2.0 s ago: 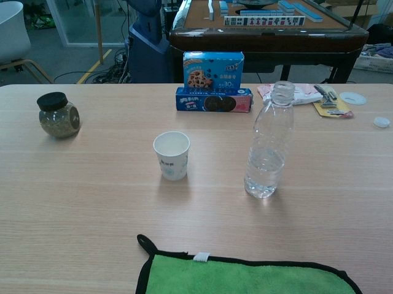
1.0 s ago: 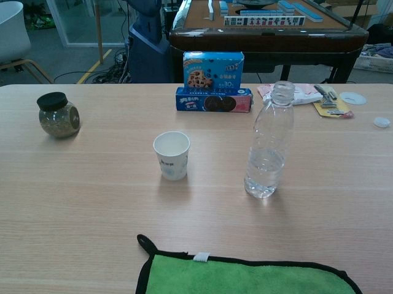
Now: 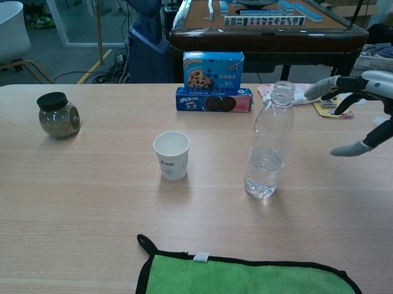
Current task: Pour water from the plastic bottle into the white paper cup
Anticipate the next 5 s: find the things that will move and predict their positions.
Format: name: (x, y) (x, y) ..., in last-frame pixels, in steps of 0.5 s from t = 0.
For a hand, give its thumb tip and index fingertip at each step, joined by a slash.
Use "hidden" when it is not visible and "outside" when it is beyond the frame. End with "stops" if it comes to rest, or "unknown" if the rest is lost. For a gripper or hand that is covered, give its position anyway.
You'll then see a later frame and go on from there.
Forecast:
clear plastic water bottle: (270, 142) (270, 142) (270, 142) (270, 142) (267, 143) (265, 144) (266, 135) (272, 116) (269, 99) (254, 94) (237, 95)
five-fingered robot hand: (332, 153)/(305, 96) (297, 161)/(270, 105) (282, 167)/(257, 117) (273, 172)/(248, 125) (264, 175)/(241, 131) (258, 176)/(240, 141) (256, 167)/(244, 138) (258, 149)/(249, 121) (258, 133)/(249, 102) (248, 124)/(239, 92) (236, 123)/(227, 91)

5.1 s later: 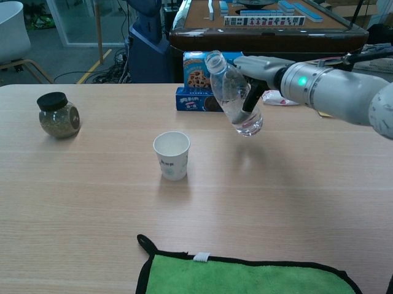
clear plastic water bottle: (234, 95) (237, 99) (238, 102) (238, 105) (236, 107) (235, 106) (226, 108) (217, 108) stops
five-fingered robot hand: (233, 123)/(225, 91) (238, 125)/(227, 95) (242, 126)/(229, 97) (245, 126)/(229, 99) (247, 127)/(228, 101) (250, 122)/(228, 99) (240, 124)/(219, 101) (234, 122)/(211, 101) (235, 118)/(210, 100) (237, 116)/(211, 99) (238, 115)/(212, 98)

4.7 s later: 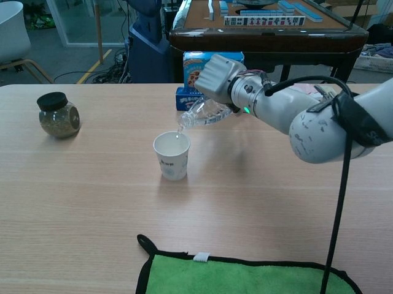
clear plastic water bottle: (216, 106) (217, 105) (218, 105) (216, 107) (216, 110) (236, 103) (257, 103) (272, 102) (277, 107) (280, 116) (279, 119)
five-fingered robot hand: (237, 116)/(211, 99) (238, 114)/(212, 98) (238, 113)/(212, 97) (235, 117)/(210, 99) (230, 127)/(208, 103) (244, 126)/(227, 98) (255, 131)/(246, 97) (263, 132)/(258, 98) (264, 137)/(261, 104) (265, 142)/(263, 110) (272, 147)/(263, 110)

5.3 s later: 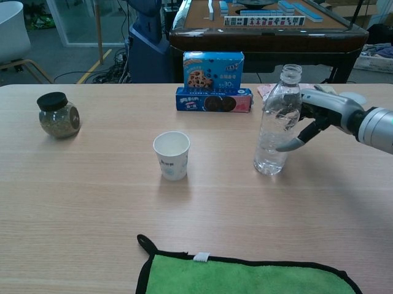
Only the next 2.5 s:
clear plastic water bottle: (279, 121) (292, 129) stops
five-fingered robot hand: (276, 149)/(263, 109) (308, 145)/(284, 101) (338, 146)/(313, 98) (392, 145)/(370, 91) outside outside

